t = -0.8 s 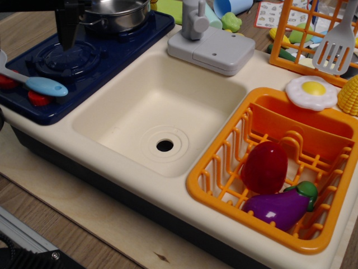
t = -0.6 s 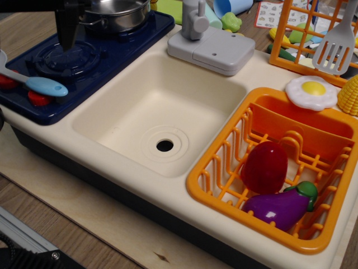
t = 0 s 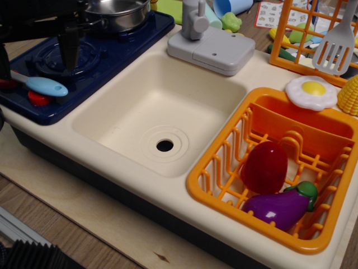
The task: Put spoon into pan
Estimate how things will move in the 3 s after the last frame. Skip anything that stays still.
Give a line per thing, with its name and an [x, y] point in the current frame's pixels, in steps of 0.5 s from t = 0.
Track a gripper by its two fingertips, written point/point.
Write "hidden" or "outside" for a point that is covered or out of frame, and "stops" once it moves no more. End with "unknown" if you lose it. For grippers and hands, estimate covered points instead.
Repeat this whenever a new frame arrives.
gray spoon with blue handle: [27, 78] [26, 77] [29, 78] [25, 73] [31, 43] [48, 19] [67, 6]
black robot gripper: [70, 71]/[6, 80] [65, 85]/[4, 98] [59, 95]/[18, 105] [48, 95]/[17, 101] [49, 66]/[18, 67] [62, 38]/[33, 35] [77, 21]/[52, 16]

